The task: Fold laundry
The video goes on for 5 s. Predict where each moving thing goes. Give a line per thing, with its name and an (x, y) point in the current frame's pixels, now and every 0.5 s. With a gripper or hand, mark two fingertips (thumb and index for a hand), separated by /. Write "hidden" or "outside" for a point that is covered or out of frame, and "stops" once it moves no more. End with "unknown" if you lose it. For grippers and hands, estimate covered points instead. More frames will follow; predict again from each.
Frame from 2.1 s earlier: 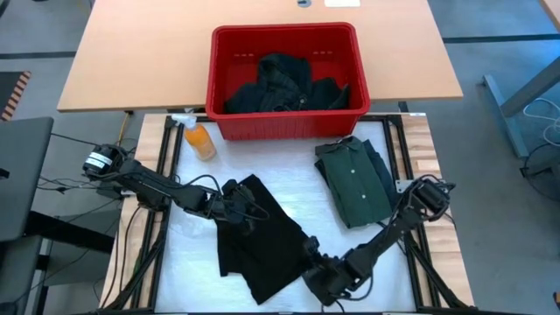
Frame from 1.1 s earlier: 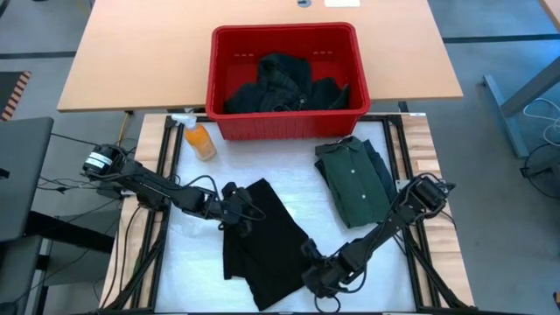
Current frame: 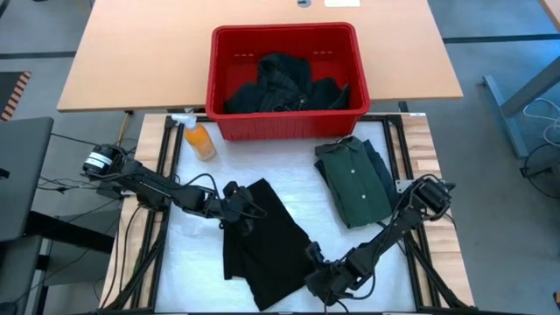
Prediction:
black shorts: (266, 246) (265, 247) (268, 248) (272, 251) (273, 256) (269, 251) (271, 250) (274, 253) stops
left gripper: (253, 214)/(250, 220) (259, 223)/(255, 232) (274, 237)/(274, 246) (279, 244)/(282, 251) (279, 250)/(282, 257) (268, 259)/(269, 267) (266, 270)/(266, 277) (263, 276)/(265, 282) (258, 260)/(261, 269) (263, 258)/(265, 263) (271, 264)/(273, 268)
right gripper: (304, 260)/(308, 255) (300, 262)/(304, 258) (302, 262)/(305, 258) (302, 259)/(303, 254) (294, 249)/(294, 244) (291, 244)/(290, 238) (286, 239)/(283, 233) (286, 235)/(283, 230) (289, 236)/(285, 232) (292, 233)/(287, 230) (295, 240)/(290, 236)

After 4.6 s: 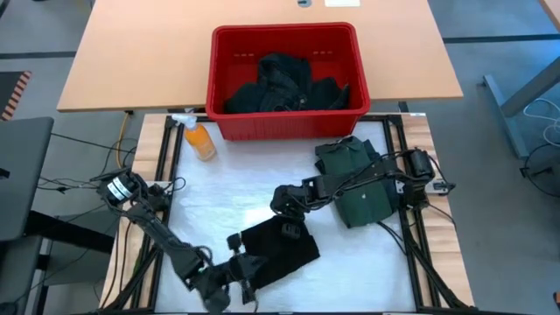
black shorts: (276, 255) (275, 253) (275, 251) (275, 249) (275, 249) (275, 249) (275, 249) (271, 246) (264, 243) (259, 240) (258, 237)
left gripper: (265, 259)/(267, 262) (273, 265)/(275, 269) (281, 272)/(283, 275) (289, 278)/(291, 282) (305, 264)/(305, 294) (311, 260)/(310, 292) (314, 258)/(312, 287) (291, 265)/(286, 285) (266, 268)/(267, 274) (260, 263)/(260, 268) (247, 253)/(246, 258)
right gripper: (292, 232)/(287, 229) (295, 242)/(291, 238) (299, 251)/(296, 247) (302, 261)/(300, 256) (303, 261)/(301, 257) (302, 262)/(301, 258) (302, 262)/(300, 258) (298, 268)/(295, 261) (288, 264)/(286, 259) (272, 261)/(271, 256) (261, 264)/(260, 256)

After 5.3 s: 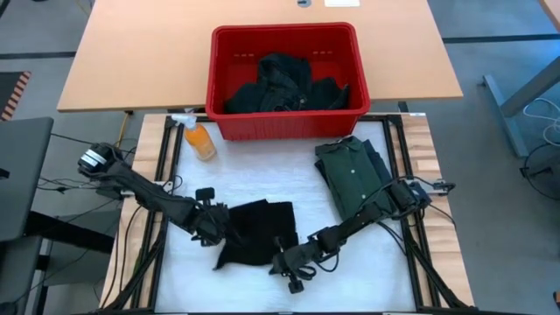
black shorts: (257, 233) (255, 230) (255, 228) (258, 225) (261, 221) (264, 217) (269, 211) stops
left gripper: (244, 240)/(242, 245) (245, 238)/(242, 245) (242, 244)/(240, 251) (242, 242)/(241, 248) (241, 240)/(242, 245) (241, 236)/(243, 240) (243, 227)/(244, 230) (242, 223)/(244, 227) stops
right gripper: (269, 273)/(266, 261) (262, 257)/(261, 250) (256, 224)/(256, 214) (259, 222)/(259, 212) (263, 220)/(263, 210) (267, 218)/(267, 208) (270, 213)/(270, 205) (259, 213)/(259, 203) (248, 207)/(247, 194) (245, 202)/(244, 192) (248, 197)/(247, 188)

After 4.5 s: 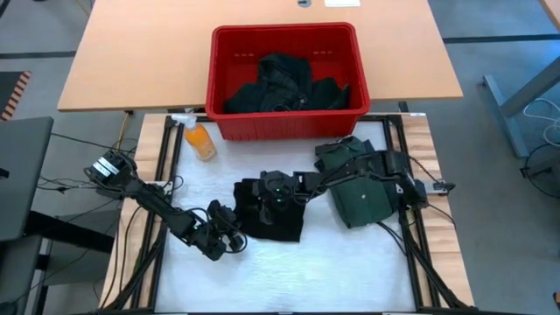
black shorts: (270, 210) (269, 210) (269, 210) (269, 208) (269, 206) (270, 212) (273, 219) (275, 227) (277, 253) stops
left gripper: (242, 224)/(243, 228) (240, 223)/(242, 227) (238, 222)/(240, 225) (235, 220)/(237, 223) (232, 217)/(233, 221) (235, 219)/(237, 223) (241, 221)/(242, 225) (247, 224)/(247, 228) (244, 232)/(242, 239) (243, 234)/(241, 246) (242, 233)/(241, 246)
right gripper: (245, 202)/(244, 192) (248, 197)/(247, 188) (251, 193)/(250, 185) (265, 192)/(264, 184) (282, 192)/(279, 183) (289, 201)/(287, 193) (294, 213)/(293, 207) (299, 225)/(298, 220) (308, 248)/(307, 242) (305, 238)/(302, 223) (297, 245)/(294, 236)

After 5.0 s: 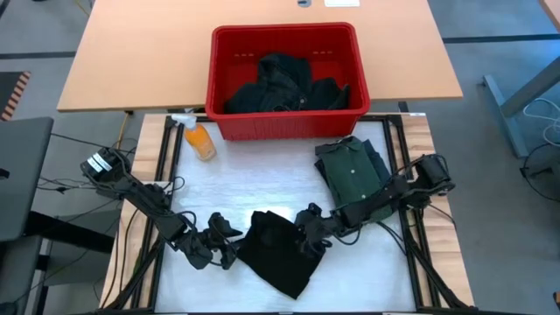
black shorts: (277, 253) (287, 235) (297, 218) (322, 200) (351, 182) (358, 181) stops
left gripper: (242, 233)/(241, 246) (240, 226)/(242, 238) (238, 220)/(243, 229) (237, 218)/(243, 226) (237, 216)/(243, 225) (237, 216)/(244, 225) (238, 216)/(244, 225) (238, 216)/(244, 225) (247, 212)/(252, 221) (268, 198)/(272, 209) (278, 184)/(282, 195)
right gripper: (297, 245)/(294, 236) (305, 233)/(304, 226) (314, 222)/(313, 216) (337, 204)/(336, 199) (363, 185)/(363, 180) (365, 178)/(366, 170) (358, 176)/(361, 164) (350, 170)/(357, 158) (337, 169)/(347, 157) (319, 182)/(328, 167) (318, 179)/(327, 164)

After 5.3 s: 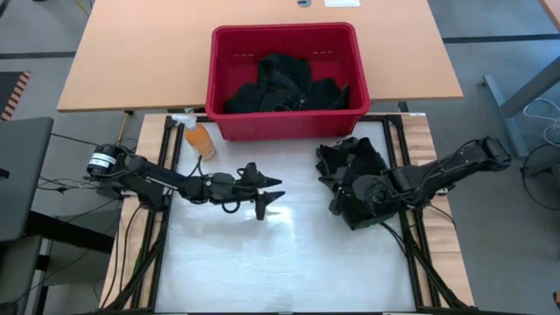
dark teal garment: (286, 88) (286, 88) (286, 88) (286, 88) (286, 88) (286, 89) (286, 89) (286, 90) (284, 70) (323, 73) (328, 135)
black teleoperation handle: hidden hidden hidden hidden (347, 289) (341, 284) (331, 276) (321, 268) (364, 289) hidden hidden
left gripper: (282, 181)/(285, 192) (288, 168)/(291, 179) (283, 125)/(286, 140) (266, 105)/(269, 122) (257, 119)/(258, 133) (263, 131)/(259, 143) (266, 135)/(260, 144) (270, 139)/(261, 146) (272, 153)/(257, 153) (270, 175)/(266, 178) (260, 199)/(259, 206)
right gripper: (318, 179)/(327, 164) (318, 179)/(327, 164) (318, 179)/(327, 164) (314, 157)/(327, 145) (301, 112)/(310, 98) (290, 87)/(291, 72) (285, 84)/(287, 73) (280, 81)/(282, 74) (301, 41)/(302, 36) (392, 54)/(392, 48) (364, 139)/(363, 133)
human hand: outside outside outside outside (328, 309)/(345, 303) (327, 306)/(342, 299) (325, 300)/(338, 292) (322, 294)/(334, 285) outside outside outside

